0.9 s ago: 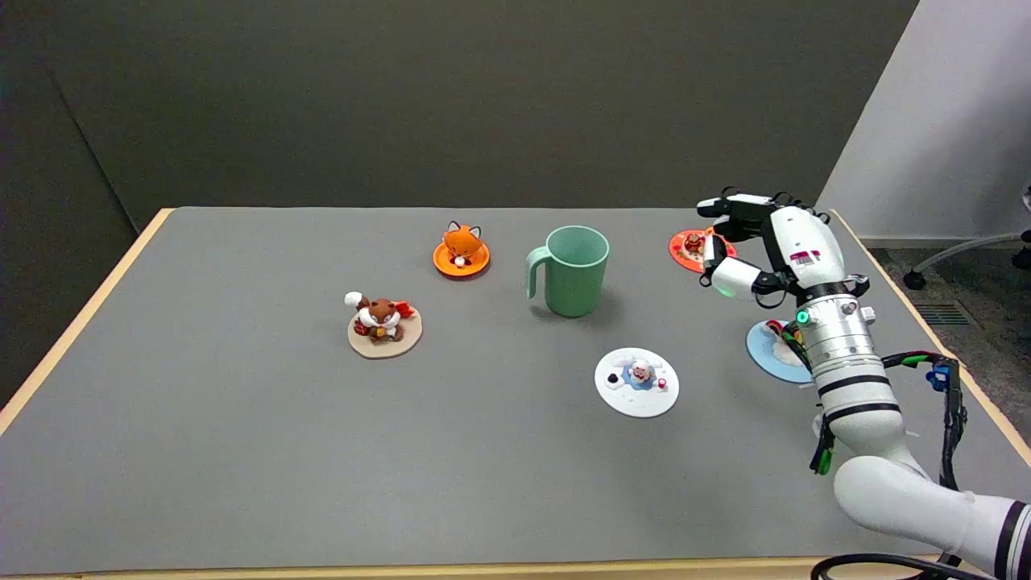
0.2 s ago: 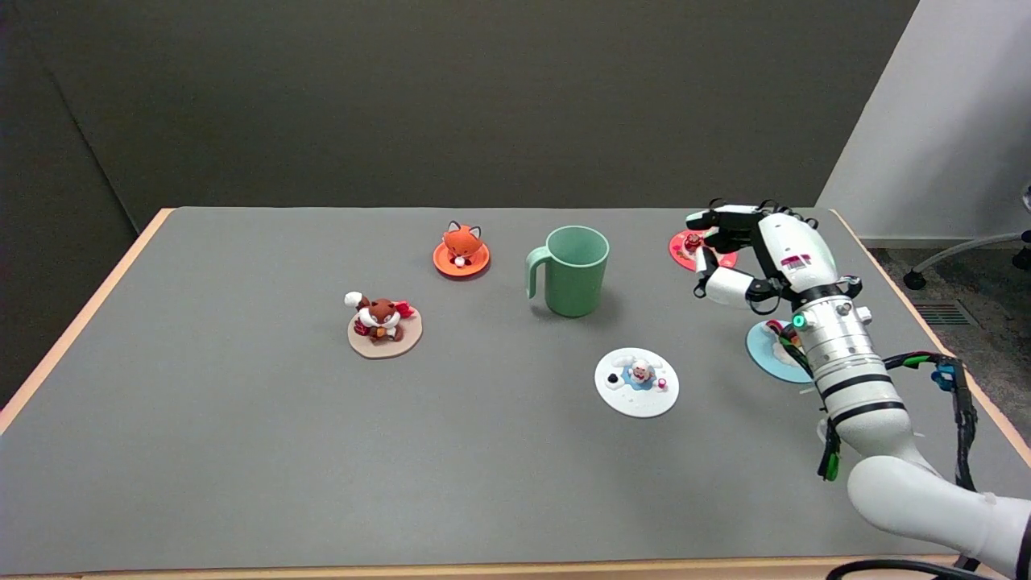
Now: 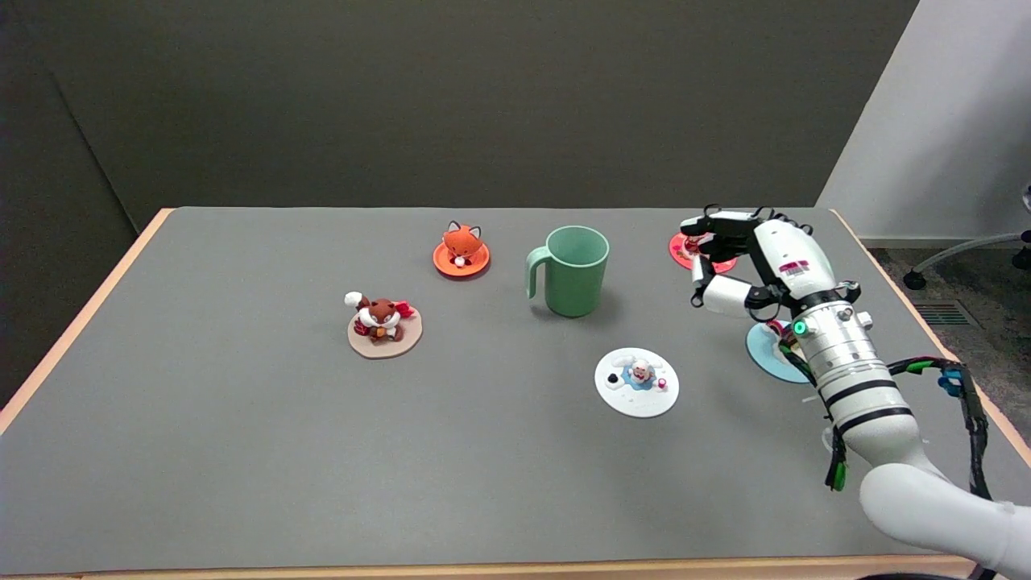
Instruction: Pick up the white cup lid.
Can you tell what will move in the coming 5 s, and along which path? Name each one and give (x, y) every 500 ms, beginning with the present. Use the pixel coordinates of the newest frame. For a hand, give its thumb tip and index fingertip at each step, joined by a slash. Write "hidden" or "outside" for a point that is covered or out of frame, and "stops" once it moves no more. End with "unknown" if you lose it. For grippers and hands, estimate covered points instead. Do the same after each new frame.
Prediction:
white cup lid with figurine: (636, 382) (636, 382) (636, 382) (636, 382) (636, 382) (636, 381) (634, 377) (632, 374) (614, 345) (604, 319) (596, 295)
five-fingered robot hand: (698, 258)/(681, 229) (670, 298)/(649, 259) (641, 340)/(619, 303) (638, 358)/(616, 324) (639, 372)/(617, 341) (640, 378)/(620, 351) (637, 376)/(623, 353) (634, 374)/(626, 356) (619, 346)/(611, 327) (609, 319)/(604, 298) (603, 293)/(596, 272)

